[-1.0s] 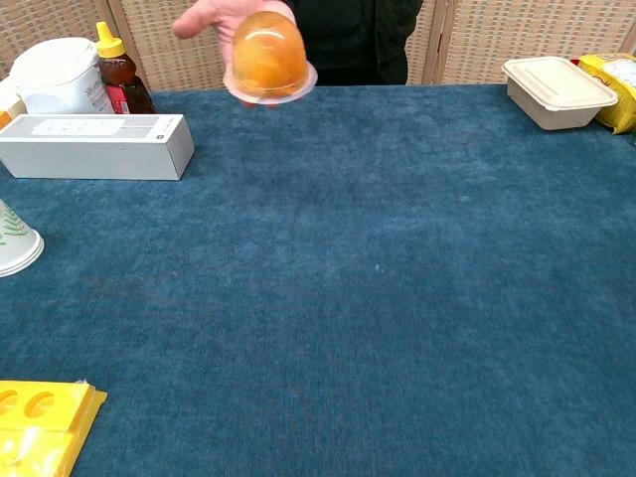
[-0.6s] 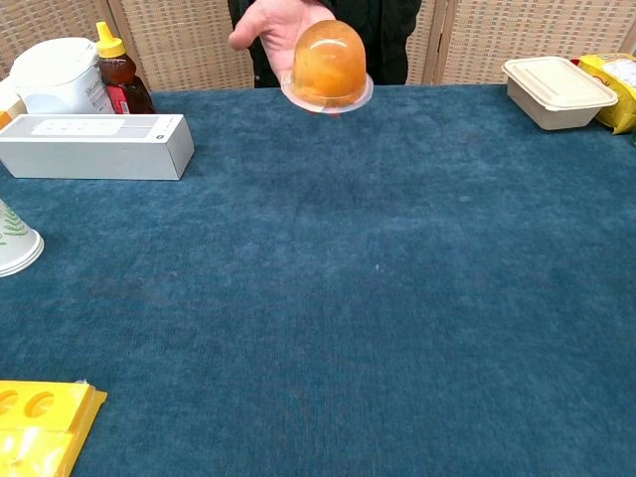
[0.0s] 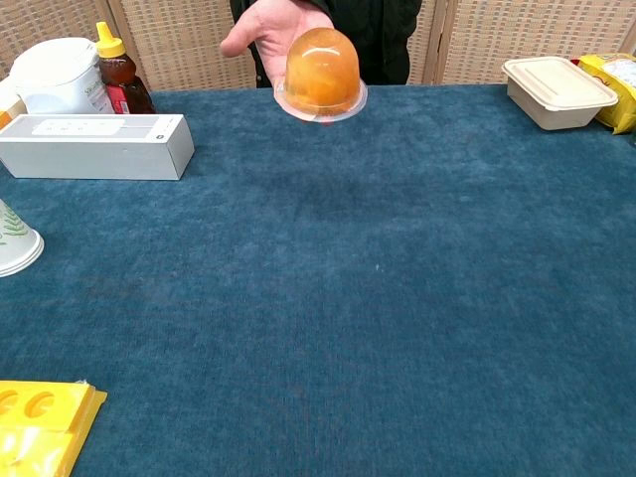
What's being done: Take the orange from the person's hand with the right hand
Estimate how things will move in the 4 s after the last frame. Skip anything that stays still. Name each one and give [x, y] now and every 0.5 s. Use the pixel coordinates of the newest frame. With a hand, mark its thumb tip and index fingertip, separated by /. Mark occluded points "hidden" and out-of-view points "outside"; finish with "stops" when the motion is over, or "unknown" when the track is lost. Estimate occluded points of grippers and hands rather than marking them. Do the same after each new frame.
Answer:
orange jelly cup: [321, 76] [319, 81] [326, 79] [330, 77] [341, 63] [407, 52] [462, 115] [426, 196] [423, 212]
human hand on the left: [225, 49]/[305, 117] [223, 56]/[303, 121] [228, 58]/[311, 119] [230, 59]/[317, 116] [230, 53]/[322, 106] [224, 41]/[318, 88] [206, 29]/[290, 76] [191, 13]/[270, 59] [185, 6]/[271, 53]
right robot hand: outside [456, 32]/[422, 0] [382, 70]/[334, 1] [345, 97]/[300, 17] [352, 84]/[322, 25] [424, 76]/[386, 12] [482, 140]/[439, 78] [444, 208]/[402, 153] [444, 212]/[396, 153]

